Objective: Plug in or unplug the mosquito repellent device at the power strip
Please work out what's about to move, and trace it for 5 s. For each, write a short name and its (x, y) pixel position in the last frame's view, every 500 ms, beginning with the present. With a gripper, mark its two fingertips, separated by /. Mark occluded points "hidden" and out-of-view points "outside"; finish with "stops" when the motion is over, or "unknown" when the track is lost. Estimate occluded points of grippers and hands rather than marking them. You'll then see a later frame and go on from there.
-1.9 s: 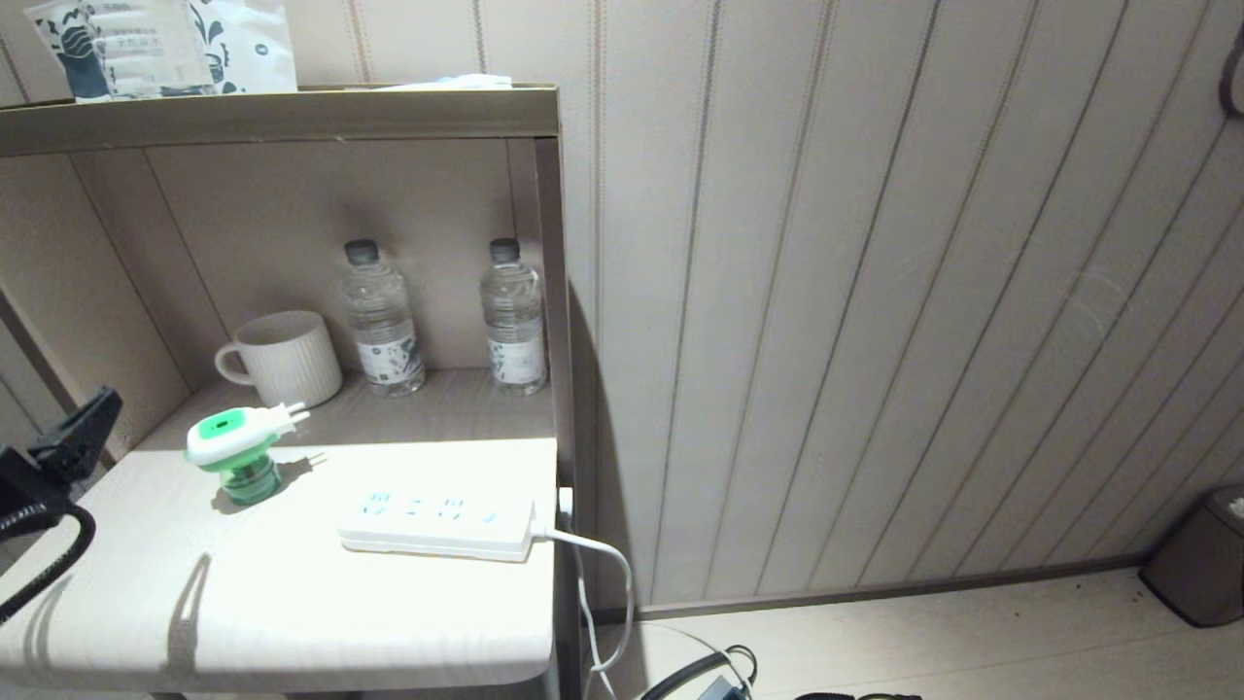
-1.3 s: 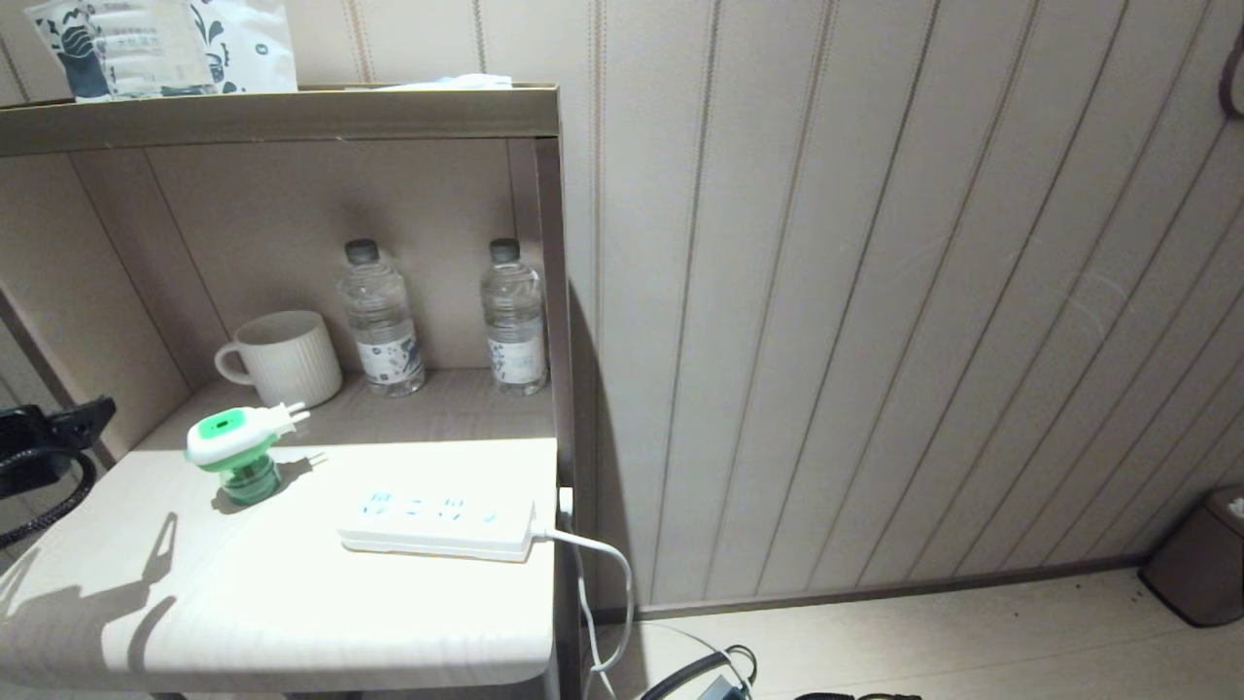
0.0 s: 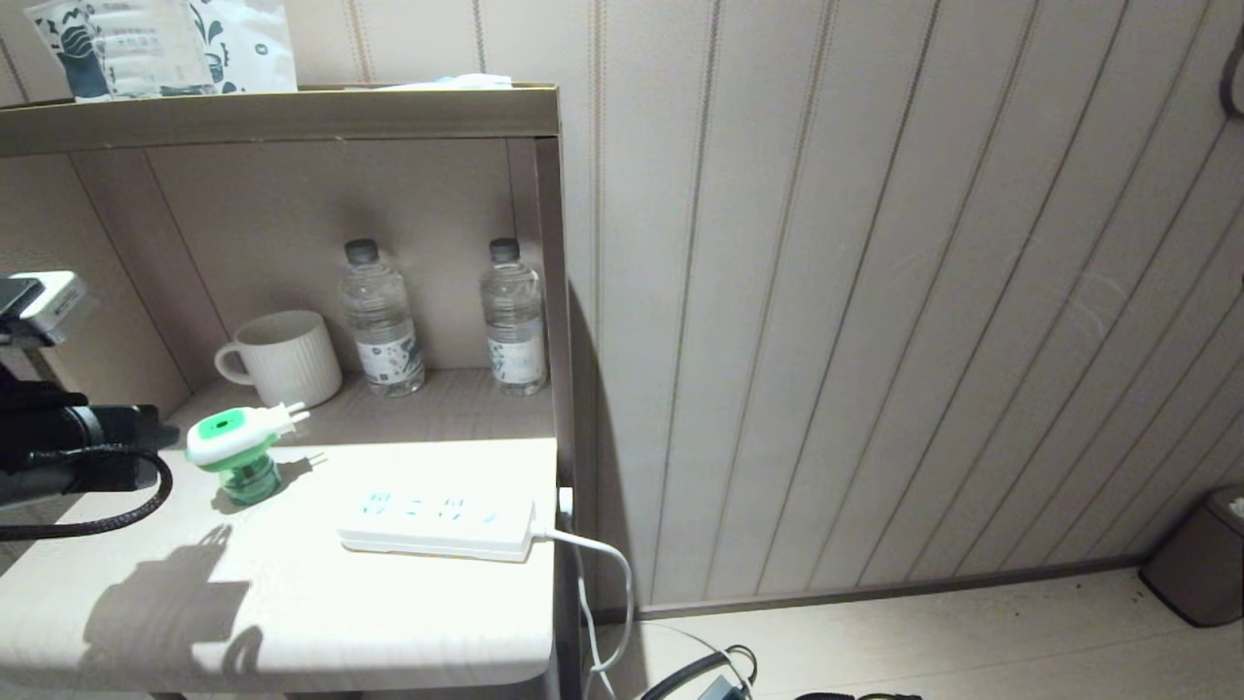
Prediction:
robot's left gripper: (186, 435)/(189, 435) (240, 413)/(243, 413) (272, 421)/(274, 422) (315, 430)/(316, 431) (319, 409)/(320, 410) (309, 401)/(311, 402) (296, 399)/(298, 399) (288, 401)/(290, 401) (295, 373)/(297, 374) (270, 425)/(272, 426) (235, 475)/(238, 475)

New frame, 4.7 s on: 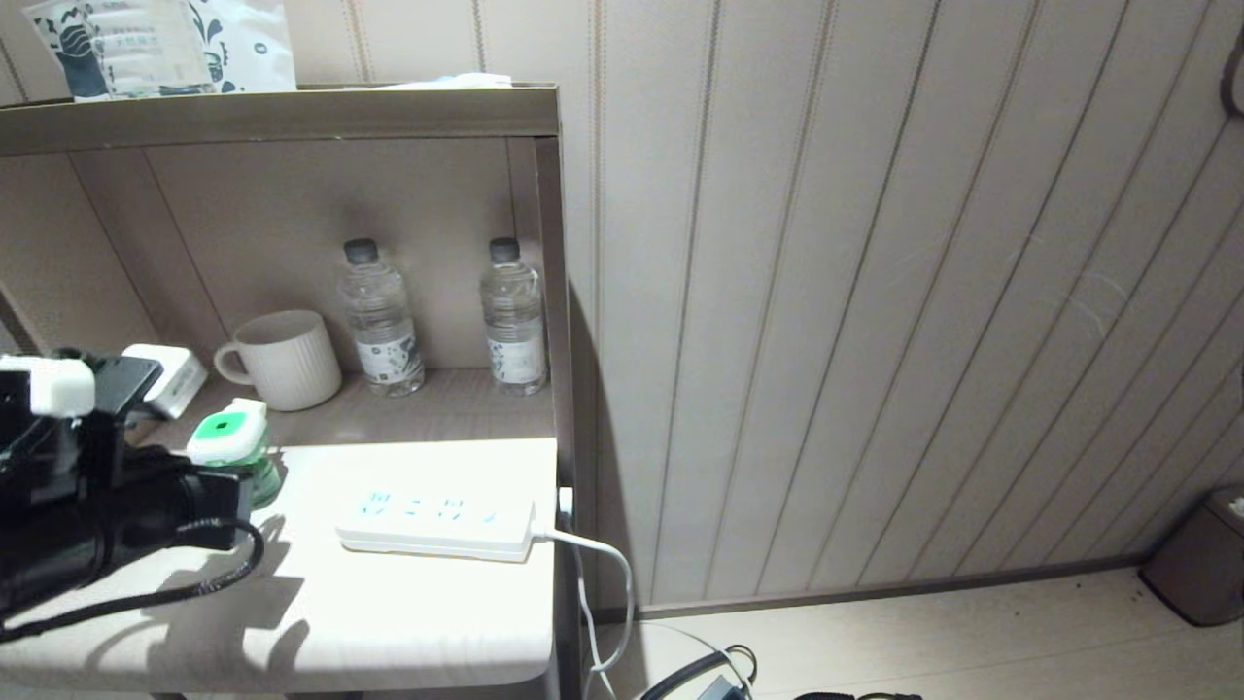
robot's left gripper: (266, 472)/(268, 473) (199, 482)/(203, 482) (159, 507)/(236, 488) (179, 493)/(278, 463) (189, 482)/(293, 448) (196, 461)/(300, 424) (191, 452)/(295, 414) (198, 445)/(301, 409) (199, 435)/(303, 402) (200, 433)/(304, 400) (217, 437)/(316, 404)

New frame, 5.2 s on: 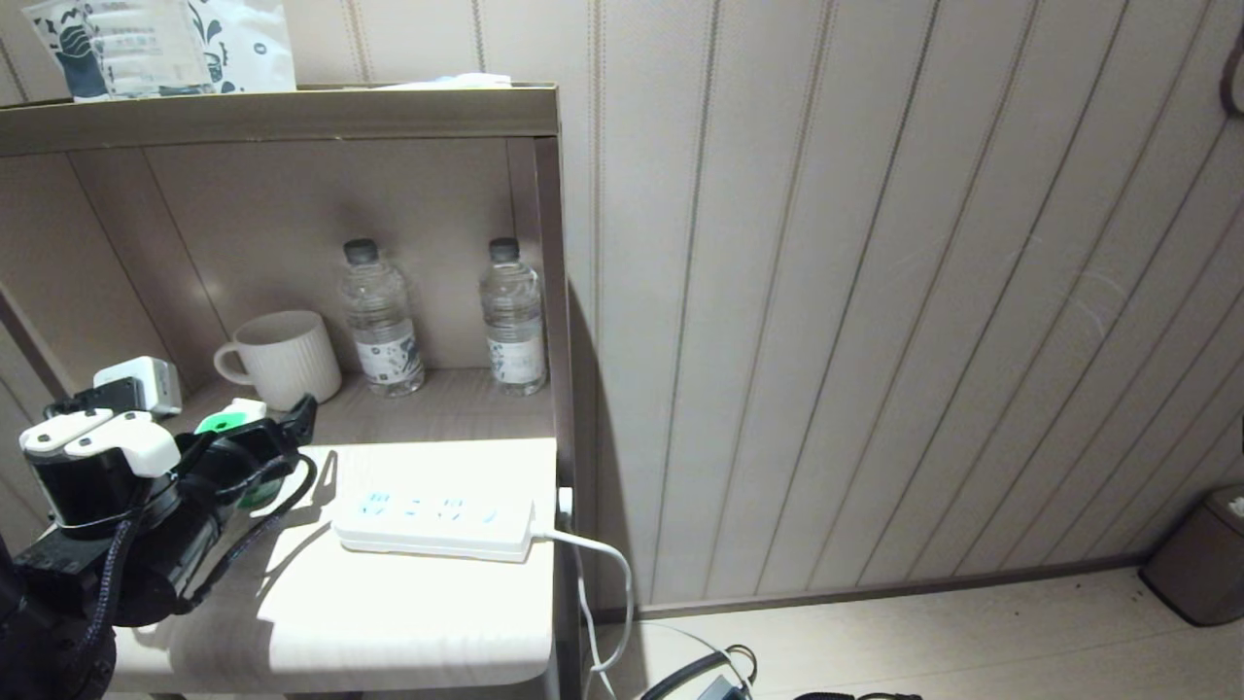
green and white mosquito repellent device: (239, 451) (239, 451) (239, 451) (239, 451) (239, 451) (237, 450) (235, 447) (217, 437) (176, 420) (63, 476) (43, 495)
robot's left gripper: (216, 436)/(316, 403) (215, 435)/(315, 402) (198, 433)/(306, 406) (192, 430)/(304, 408) (192, 428)/(304, 407) (196, 424)/(291, 407) (209, 419)/(271, 407) (209, 399)/(272, 389) (175, 374)/(245, 372) (81, 410)/(165, 415) (74, 435)/(149, 442)

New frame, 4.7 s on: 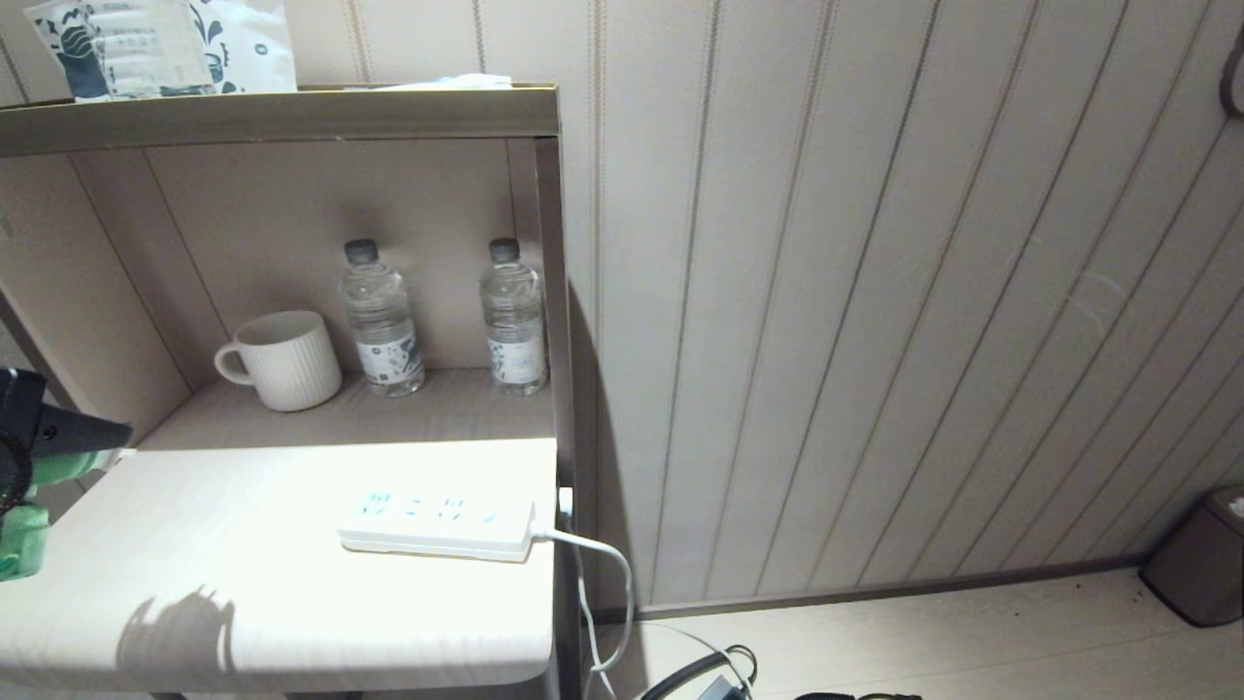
green and white mosquito repellent device: (27, 500) (56, 491) (100, 474) (170, 462) (239, 469) (285, 481) (318, 488) (316, 491) (322, 495) (333, 493) (345, 488)
robot's left gripper: (50, 426)/(136, 434) (104, 447)/(173, 452) (166, 425)/(229, 431) (222, 412)/(279, 428) (277, 420)/(329, 436) (326, 455)/(382, 466) (335, 466)/(397, 466) (325, 472)/(390, 468) (323, 477)/(389, 472) (334, 476)/(398, 471) (345, 476)/(407, 472)

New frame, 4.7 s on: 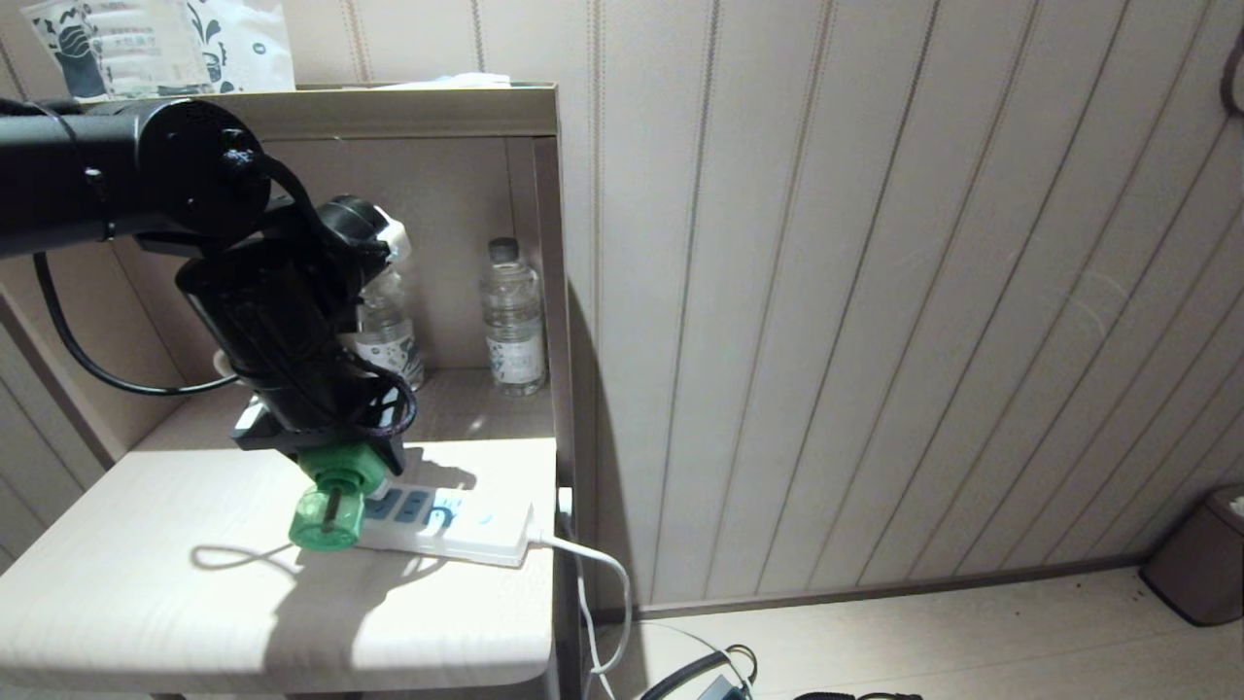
white power strip: (435, 523) (439, 517) (441, 513) (439, 513) (435, 512) (433, 511) (433, 511) (433, 511) (433, 526) (438, 559) (445, 577)

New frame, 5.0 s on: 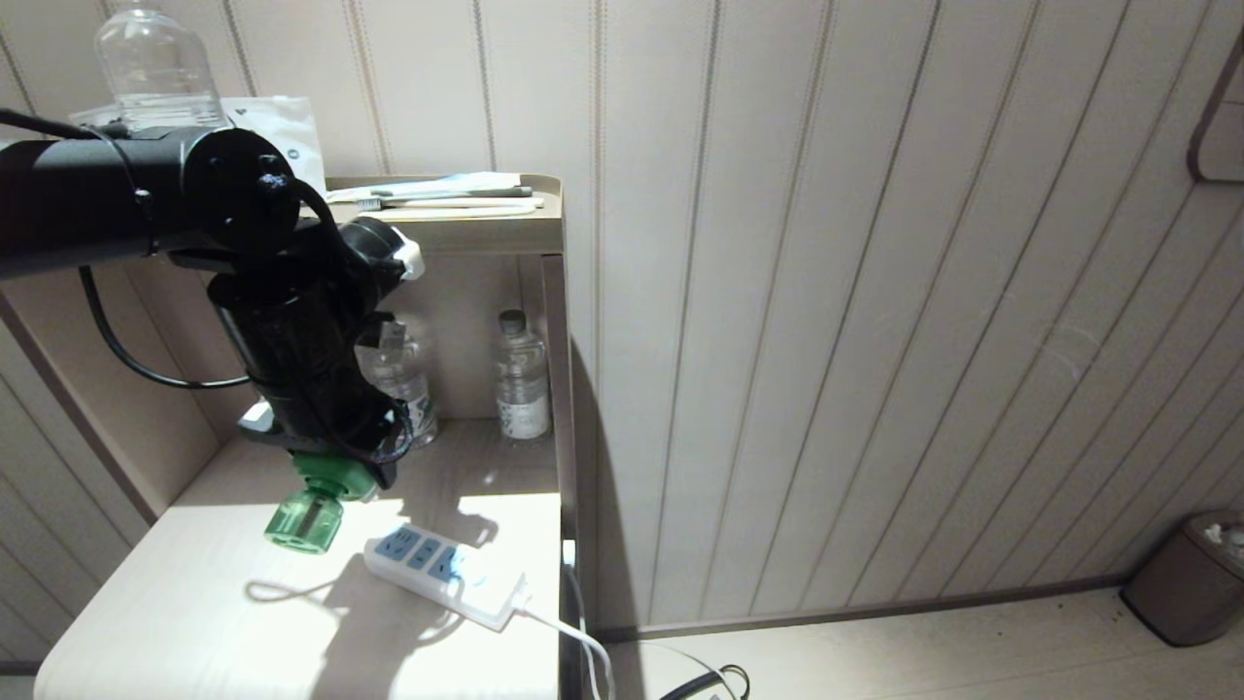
green and white mosquito repellent device: (321, 500) (312, 519) (304, 537) (285, 562) (268, 587) (278, 596) (291, 603) (312, 590) (334, 577) (312, 603) (323, 614)
white power strip: (445, 577) (449, 590) (454, 603) stops
robot's left gripper: (331, 474)/(389, 485) (328, 481)/(387, 492) (329, 489)/(387, 497) (337, 547)/(390, 558) (296, 547)/(353, 557) (286, 571)/(346, 582) (327, 569)/(382, 579) (361, 547)/(407, 558) (358, 554)/(403, 566) (333, 582)/(382, 595) (350, 587)/(398, 599)

